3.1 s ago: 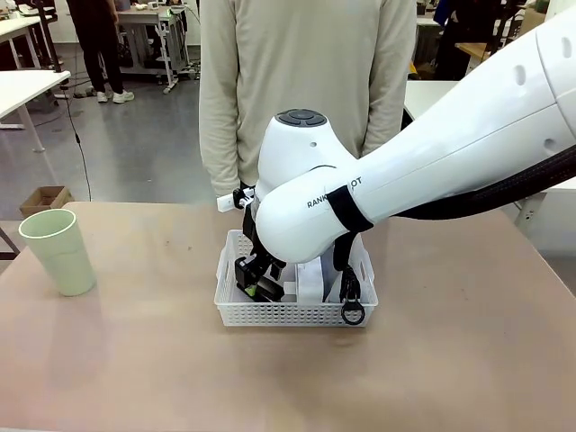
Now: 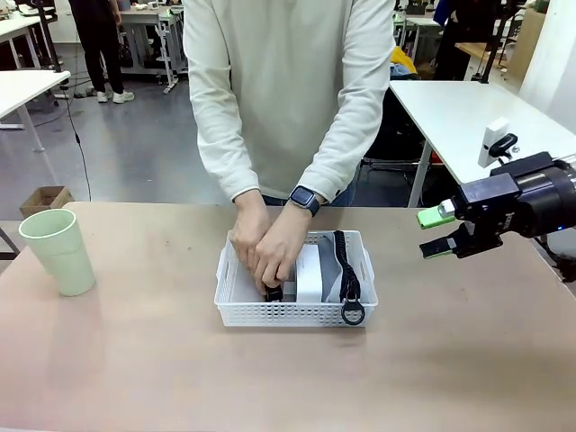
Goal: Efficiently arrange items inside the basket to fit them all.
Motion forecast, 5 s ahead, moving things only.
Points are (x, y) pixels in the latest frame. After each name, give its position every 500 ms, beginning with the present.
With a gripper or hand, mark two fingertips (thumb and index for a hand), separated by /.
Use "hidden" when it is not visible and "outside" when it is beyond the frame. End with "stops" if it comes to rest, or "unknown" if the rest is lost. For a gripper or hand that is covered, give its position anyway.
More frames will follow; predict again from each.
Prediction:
black stapler: (274, 285) (287, 283) stops
hand on the left: (269, 273)/(264, 292) (280, 261)/(273, 277) (265, 212)/(260, 220) outside outside outside outside outside outside (250, 225)/(242, 239) (251, 225)/(243, 239)
hand on the right: (261, 274)/(262, 291) (271, 272)/(276, 294) (293, 208)/(295, 223) (314, 185)/(315, 196) (327, 220)/(332, 234) (331, 228)/(336, 242) (332, 229)/(338, 243) (336, 229)/(341, 242) (343, 225)/(349, 239) (347, 223)/(352, 238) (349, 223)/(354, 237)
robot's right gripper: (422, 251)/(418, 219) (500, 236)/(521, 194) (502, 251)/(521, 207) stops

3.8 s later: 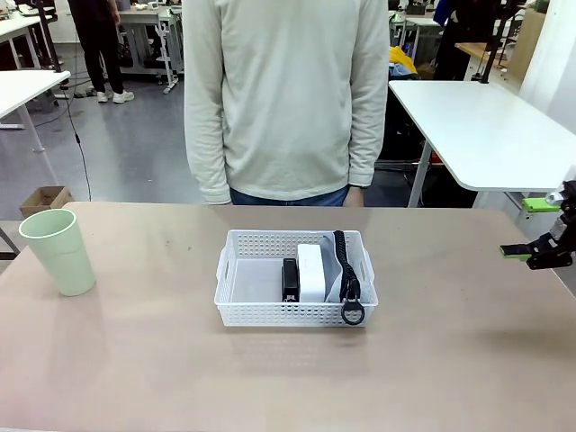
robot's left gripper: outside outside outside outside (11, 293)/(19, 268) (11, 293)/(19, 268) (20, 296)/(27, 269) (36, 289)/(35, 264) (57, 299)/(58, 274) (69, 300)/(73, 274) (75, 288)/(78, 261)

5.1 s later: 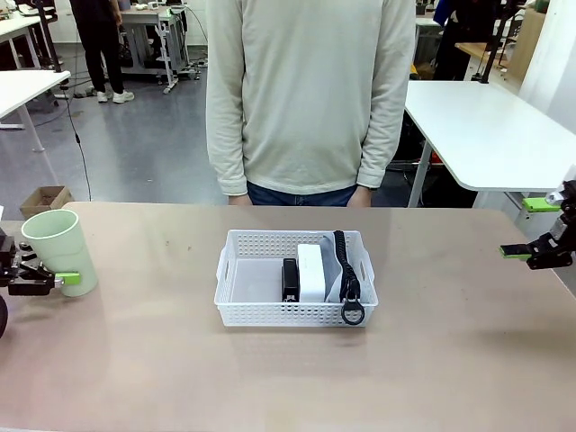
light green cup: (61, 251) (62, 251) (60, 253) (54, 251) (29, 242) hidden (0, 213) (51, 207) (136, 198) (220, 188) (246, 220)
robot's left gripper: (76, 284)/(79, 257) (75, 277)/(79, 251) (73, 272)/(76, 250) (69, 272)/(73, 250) (46, 250)/(47, 246) outside outside (49, 155)/(53, 142) (251, 215)/(232, 204) (239, 198)/(220, 188) (271, 237)/(241, 225)

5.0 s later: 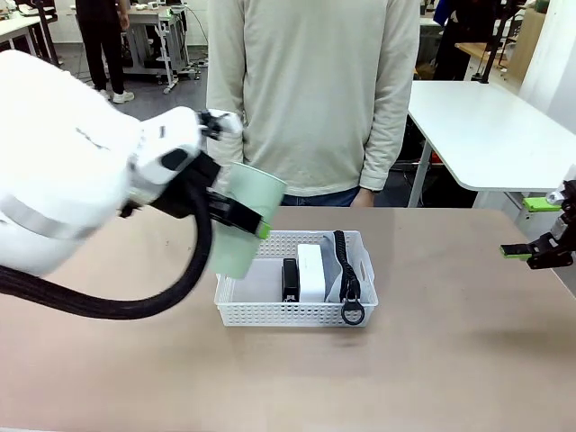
light green cup: (246, 220) (246, 241) (251, 239) (249, 251) (249, 256) (250, 268) (254, 274) stops
robot's left gripper: (271, 237)/(241, 225) (268, 255)/(232, 247) (276, 243)/(234, 243) (273, 253)/(231, 252) (274, 256)/(233, 256) (273, 271)/(234, 271) (276, 279)/(237, 278) (278, 277)/(234, 276) (279, 274)/(234, 272) (279, 256)/(232, 258) (170, 237)/(143, 261)

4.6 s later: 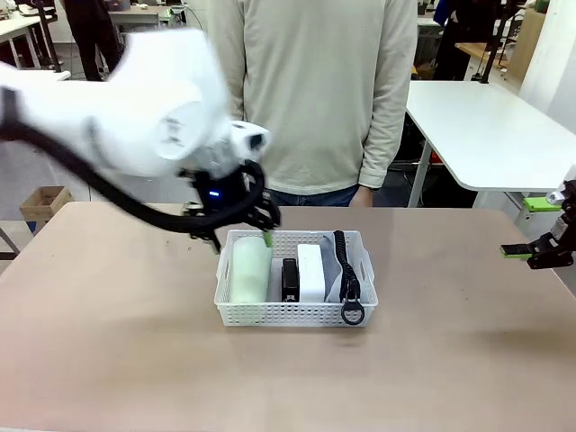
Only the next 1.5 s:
robot's left gripper: (271, 247)/(223, 252) (118, 223)/(106, 254) outside outside

